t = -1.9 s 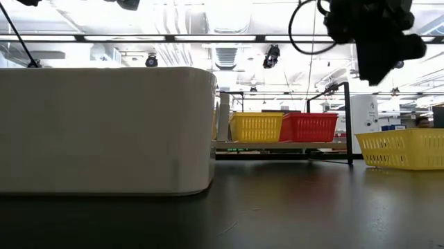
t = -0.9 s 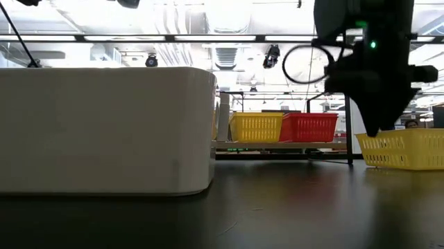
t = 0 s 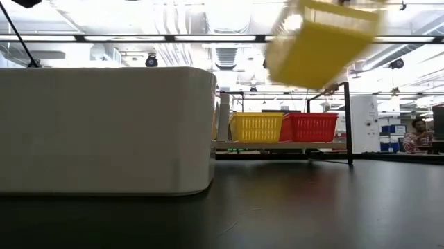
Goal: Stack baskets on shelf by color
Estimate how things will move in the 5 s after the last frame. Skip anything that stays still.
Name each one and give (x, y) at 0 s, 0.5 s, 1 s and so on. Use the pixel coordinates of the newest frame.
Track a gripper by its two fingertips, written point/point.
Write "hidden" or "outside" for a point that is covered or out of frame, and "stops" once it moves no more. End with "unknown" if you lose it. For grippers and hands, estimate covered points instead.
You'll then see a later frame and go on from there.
yellow slotted basket: (322, 39) (279, 54) (263, 80) (256, 101) (255, 114) (257, 123) stops
gray plastic bin with handles: (101, 131) (101, 131) (101, 131) (101, 131) (101, 131) (101, 131) (101, 131) (101, 131) (101, 131) (133, 122) (190, 91)
right gripper: (340, 4)/(343, 2) (284, 43)/(286, 41) (265, 72)/(266, 70) (258, 93)/(259, 91) (257, 99)/(256, 98) (254, 89)/(252, 88) (243, 55)/(241, 52) (238, 28)/(235, 24) (241, 72)/(219, 66) (248, 97)/(228, 91) (255, 98)/(250, 93)

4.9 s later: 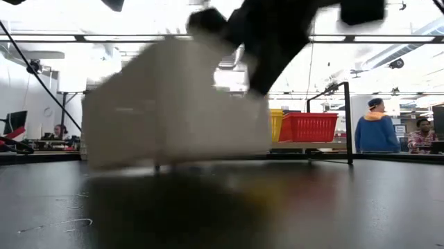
gray plastic bin with handles: (176, 109) (247, 17) (226, 48) (206, 75) (203, 79) (201, 85) (199, 98) (199, 104) stops
right gripper: (255, 98)/(250, 93) outside (236, 35)/(234, 33) (216, 68)/(214, 66) (213, 71)/(211, 69) (210, 73)/(208, 71) (210, 68)/(208, 66) (217, 64)/(215, 62) (219, 75)/(217, 73) (220, 90)/(218, 88) (232, 67)/(229, 65)

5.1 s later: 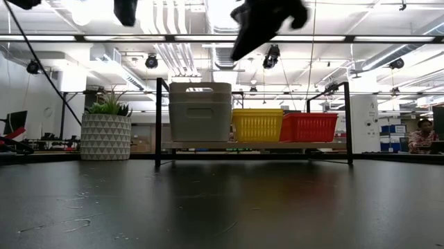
red slotted basket: hidden hidden hidden hidden hidden hidden (155, 124) (148, 149) stops
left gripper: outside outside outside outside outside outside (171, 99)/(175, 97) (149, 129)/(158, 127) (138, 78)/(150, 77) outside outside
right gripper: (234, 61)/(231, 58) (279, 34)/(275, 28) (296, 20)/(295, 14) (302, 19)/(300, 12) outside outside outside outside (309, 62)/(305, 48) (278, 89)/(269, 80) (246, 116)/(232, 111)

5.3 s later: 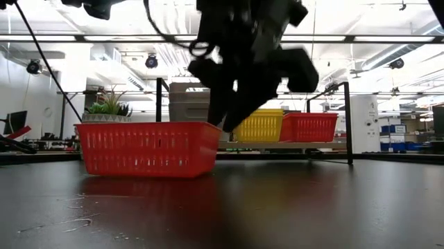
red slotted basket: (148, 149) (171, 132) (219, 58) (275, 43) (289, 72) (304, 102) (306, 104) (306, 104) (306, 107) (307, 112) (309, 119)
right gripper: (227, 132)/(210, 129) (228, 145)/(224, 141) (254, 64)/(251, 61) (283, 46)/(282, 43) (298, 73)/(297, 71) (314, 100)/(313, 98) (316, 103)/(315, 101) (311, 99)/(310, 97) stops

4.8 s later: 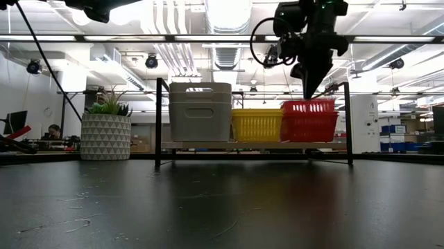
red slotted basket: (308, 115) (309, 124) stops
left gripper: outside outside outside outside outside outside outside (162, 12)/(162, 16) (126, 16)/(125, 19) (104, 21)/(103, 24) (106, 20)/(105, 24)
right gripper: (308, 100)/(305, 98) (316, 102)/(313, 101) (324, 119)/(320, 117) (319, 121)/(317, 119) (299, 119)/(297, 117) (279, 117)/(276, 114) (271, 107)/(269, 104) (271, 91)/(270, 89) (291, 55)/(290, 51) (325, 51)/(325, 48) (343, 35)/(343, 31)

